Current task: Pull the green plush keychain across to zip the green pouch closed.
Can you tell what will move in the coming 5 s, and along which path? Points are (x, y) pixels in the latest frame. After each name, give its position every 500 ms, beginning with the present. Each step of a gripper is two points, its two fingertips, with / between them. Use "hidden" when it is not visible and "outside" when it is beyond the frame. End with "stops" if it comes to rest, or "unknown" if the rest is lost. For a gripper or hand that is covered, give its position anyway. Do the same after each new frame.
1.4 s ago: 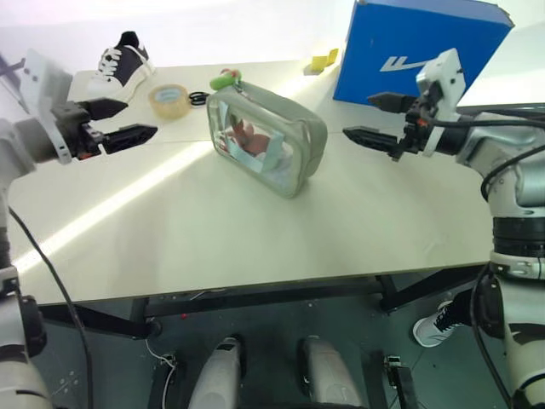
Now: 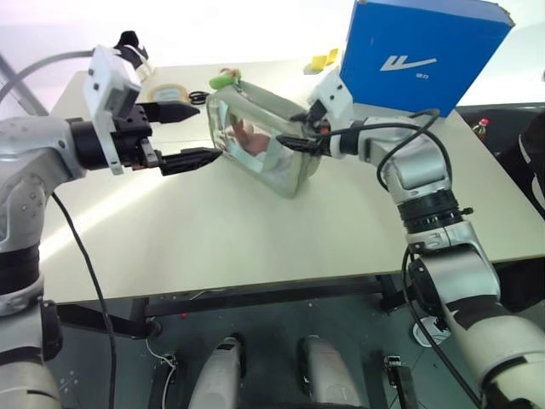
green pouch with clear window: (267, 138) (272, 142) (279, 146) (286, 151) (270, 155) (241, 175) (240, 186) stops
green plush keychain: (226, 79) (228, 86) (231, 93) (234, 101) (214, 109) (174, 135) (169, 155) (172, 154) (186, 150) (216, 151) (220, 148)
left gripper: (200, 111)/(223, 152) (188, 108)/(213, 148) (177, 106)/(202, 144) (165, 104)/(192, 140) (165, 103)/(193, 139) (161, 104)/(188, 140) (153, 112)/(180, 148) (159, 138)/(178, 164) (178, 157)/(186, 168) (204, 158)/(211, 170) (191, 165)/(201, 184)
right gripper: (289, 118)/(275, 137) (293, 122)/(285, 137) (302, 119)/(296, 140) (311, 117)/(307, 142) (292, 127)/(288, 144) (271, 141)/(266, 152) (270, 162)/(266, 173) stops

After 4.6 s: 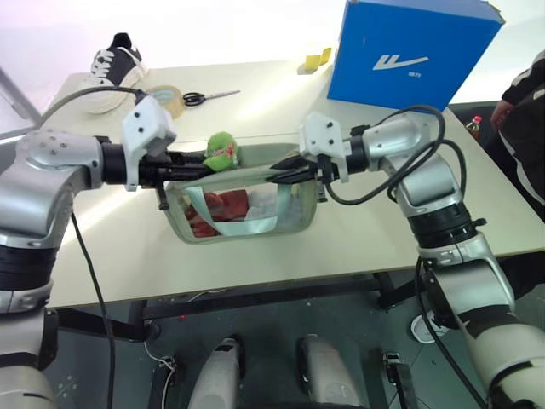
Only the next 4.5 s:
green pouch with clear window: (241, 192) (241, 189) (241, 187) (241, 185) (240, 182) (242, 181) (243, 179) stops
green plush keychain: (221, 152) (220, 147) (218, 144) (216, 143) (214, 143) (220, 137) (269, 120) (330, 123) (321, 155) (314, 181)
left gripper: (209, 158)/(216, 170) (187, 166)/(197, 187) (169, 178)/(177, 195) (169, 178)/(176, 191) (169, 178)/(174, 186) (171, 179)/(176, 184) stops
right gripper: (270, 167)/(265, 179) (270, 165)/(265, 177) (270, 163)/(265, 175) (246, 134)/(237, 154) (222, 105)/(209, 134) (228, 118)/(214, 139) (271, 111)/(268, 116) (336, 113)/(329, 120) (335, 135)/(319, 146) (349, 126)/(324, 145)

